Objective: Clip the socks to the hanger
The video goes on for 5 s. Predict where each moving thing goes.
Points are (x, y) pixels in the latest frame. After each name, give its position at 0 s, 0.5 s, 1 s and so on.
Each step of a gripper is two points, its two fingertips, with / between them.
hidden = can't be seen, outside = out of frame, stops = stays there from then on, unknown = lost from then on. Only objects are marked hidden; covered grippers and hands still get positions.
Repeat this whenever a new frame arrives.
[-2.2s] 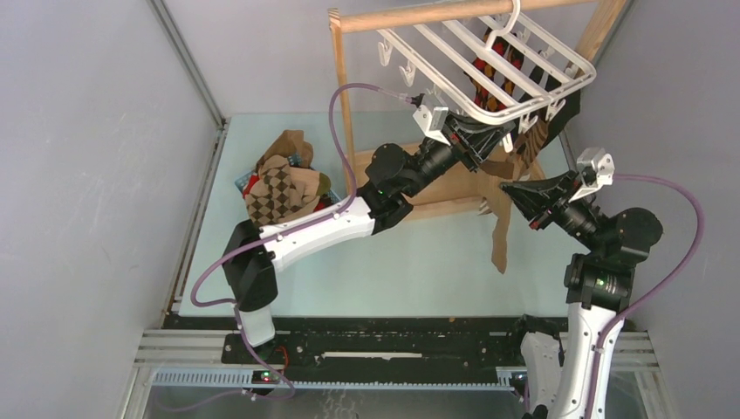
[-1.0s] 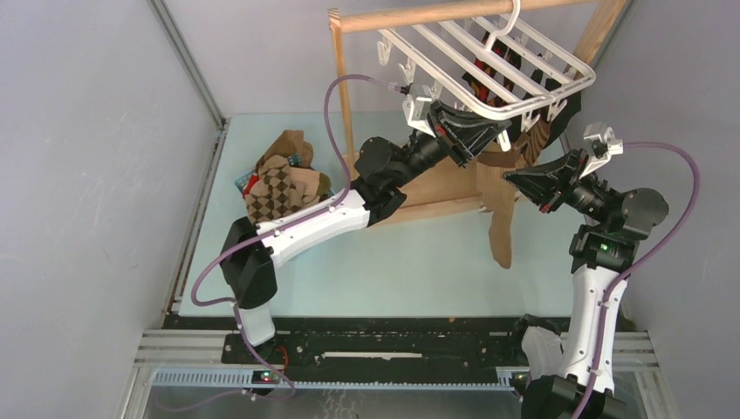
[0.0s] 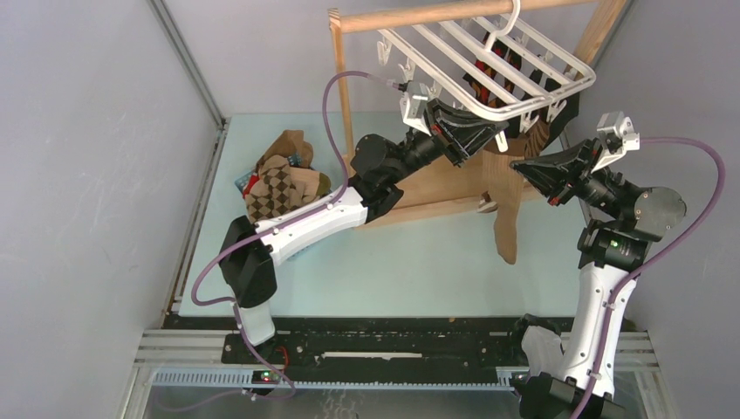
brown sock with dark cuff: (503, 196) (503, 196) (491, 190) (472, 180) (468, 185) (469, 179) (462, 181) stops
brown sock with dark cuff: (289, 154) (289, 154) (289, 154) (289, 154) (289, 154) (289, 154) (289, 154) (289, 154) (289, 154) (299, 165) (315, 182)
robot's left gripper: (506, 119)/(507, 121) (504, 116)/(512, 135) (470, 153)/(483, 183) (441, 189)/(459, 219) (404, 211)/(419, 247) (329, 194)/(358, 205) (254, 163)/(285, 159) (251, 133)/(275, 139) (271, 148)/(284, 152) (273, 139)/(273, 139) (289, 139)/(289, 139)
robot's right gripper: (515, 160)/(515, 160) (514, 161)/(514, 161) (506, 179)/(515, 167) (494, 213)/(513, 190) (487, 238)/(508, 214) (484, 251)/(504, 227) (484, 254)/(503, 232) (484, 250)/(501, 229) (485, 242)/(502, 223) (485, 241)/(502, 222) (471, 258)/(484, 228)

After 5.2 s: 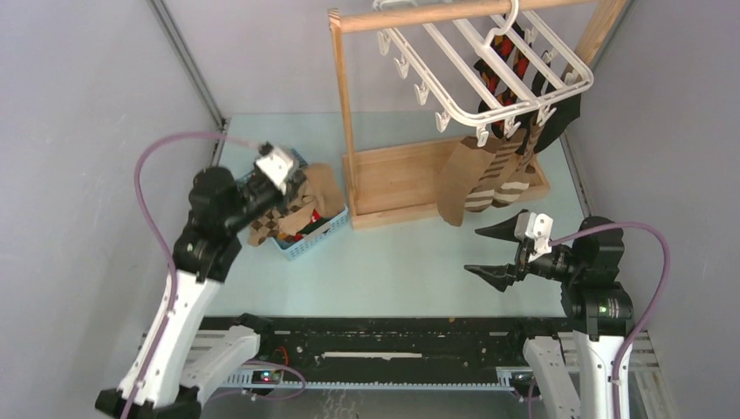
brown sock with dark cuff: (320, 188) (377, 227) (425, 241) (433, 244) (441, 245) (444, 238) (444, 233) (441, 236) (438, 239) (423, 248) (408, 257)
robot's left gripper: (309, 171)/(309, 171) (381, 231)/(381, 231) (427, 223)/(427, 223) (437, 222)/(437, 222) (424, 196)/(435, 237) (401, 211)/(405, 210) (421, 230)/(416, 209) (429, 228)/(427, 215) (429, 220)/(429, 220) (403, 234)/(403, 234) (417, 238)/(417, 238)
robot's right gripper: (466, 263)/(475, 231) (453, 257)/(459, 223) (442, 239)/(452, 222) (438, 244)/(441, 232) (450, 227)/(450, 227) (451, 230)/(451, 230) (444, 226)/(444, 226) (440, 233)/(440, 233) (446, 243)/(446, 243) (448, 264)/(453, 232) (441, 251)/(444, 224)

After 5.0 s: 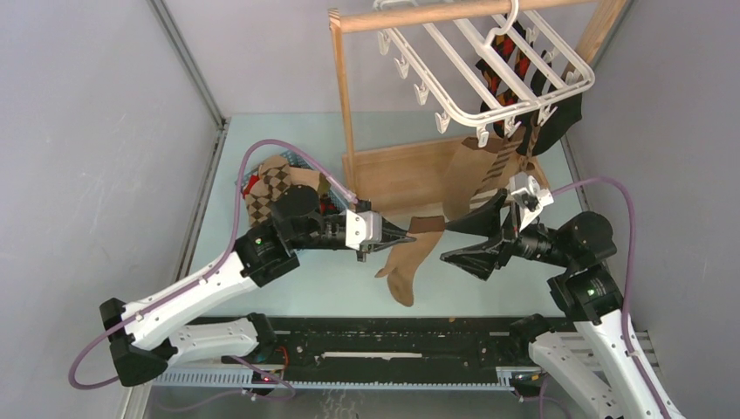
brown sock with dark cuff: (408, 257) (414, 256) (426, 250) (442, 241) (447, 235) (443, 230) (441, 226) (439, 222) (432, 223) (405, 229) (387, 228)
robot's left gripper: (416, 237)/(416, 237) (421, 238)/(421, 238) (423, 234)/(423, 234) (406, 185)/(417, 219) (415, 151)/(427, 175) (414, 162)/(408, 202) (429, 181)/(423, 215) (439, 197)/(437, 208) (431, 201)/(431, 201) (400, 207)/(400, 207) (397, 208)/(397, 208)
robot's right gripper: (441, 253)/(444, 225) (440, 235)/(443, 217) (442, 225)/(442, 225) (461, 214)/(461, 214) (470, 208)/(470, 208) (466, 202)/(466, 202) (456, 192)/(456, 192) (454, 189)/(454, 189) (449, 199)/(458, 182) (438, 178)/(469, 144) (421, 154)/(453, 132)

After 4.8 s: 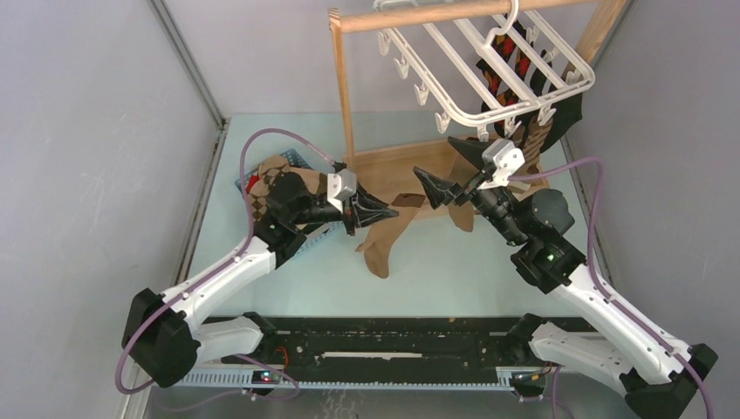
brown sock with dark cuff: (386, 233) (388, 219) (387, 221) (388, 222) (390, 218) (387, 221) (390, 219) (392, 219) (405, 201) (420, 182) (422, 171)
robot's left gripper: (398, 211)/(398, 211) (398, 204)/(398, 204) (398, 204)/(398, 204) (398, 204)/(398, 204) (398, 203)/(398, 203) (398, 203)/(398, 203) (399, 201)/(399, 201) (401, 203)/(401, 203) (413, 181)/(413, 181) (424, 160)/(424, 160) (425, 148)/(425, 148)
robot's right gripper: (416, 167)/(448, 139) (429, 136)/(459, 121) (426, 127)/(454, 116) (428, 116)/(454, 107) (428, 110)/(454, 101) (424, 109)/(454, 96) (434, 102)/(456, 93) (438, 99)/(448, 95) (442, 97)/(448, 94) (440, 104)/(445, 102) (439, 105)/(444, 103)

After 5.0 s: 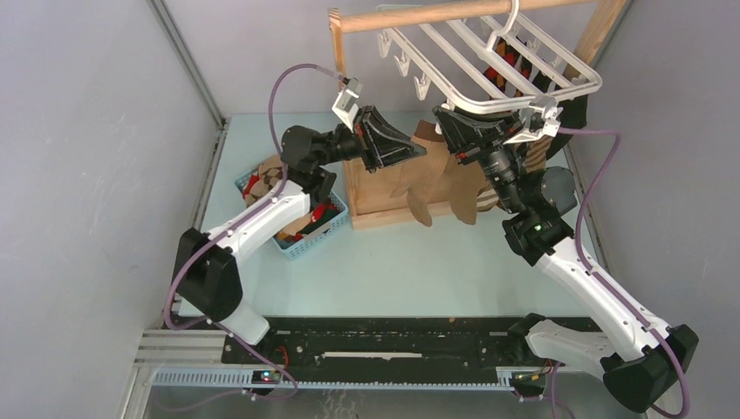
brown sock with dark cuff: (422, 171) (424, 178) (425, 178) (427, 177) (426, 179) (426, 179) (420, 189) (412, 183) (388, 192) (405, 179) (413, 174)
robot's left gripper: (425, 148)/(425, 148) (425, 149)/(425, 149) (427, 159)/(427, 159) (431, 156)/(431, 156) (432, 155)/(432, 155) (433, 155)/(433, 155) (427, 174)/(427, 174) (422, 169)/(422, 169) (387, 165)/(387, 165) (411, 151)/(411, 151) (422, 145)/(422, 145)

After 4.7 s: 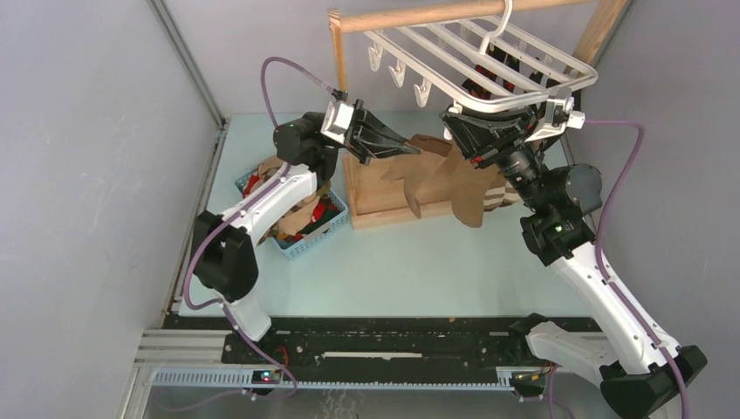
brown sock with dark cuff: (471, 182) (470, 182) (468, 182) (467, 183) (466, 182) (467, 182) (475, 182) (470, 182) (461, 182) (455, 182) (443, 184)
brown sock with dark cuff: (417, 170) (415, 171) (420, 166) (421, 169) (423, 170) (424, 170) (436, 176) (435, 181) (425, 178) (420, 174) (409, 171)
robot's left gripper: (420, 149)/(420, 149) (425, 143)/(425, 143) (426, 138)/(426, 138) (429, 141)/(429, 141) (430, 140)/(430, 140) (431, 135)/(430, 137) (426, 139)/(424, 148) (409, 150)/(408, 163) (395, 151)/(405, 189) (388, 156)/(400, 189) (380, 149)/(394, 180)
robot's right gripper: (444, 112)/(448, 108) (441, 114)/(445, 110) (439, 116)/(443, 112) (439, 116)/(442, 112) (436, 124)/(445, 112) (441, 140)/(457, 119) (456, 183)/(477, 150) (479, 202)/(507, 172) (462, 235)/(480, 195) (435, 204)/(448, 176) (417, 167)/(438, 147)

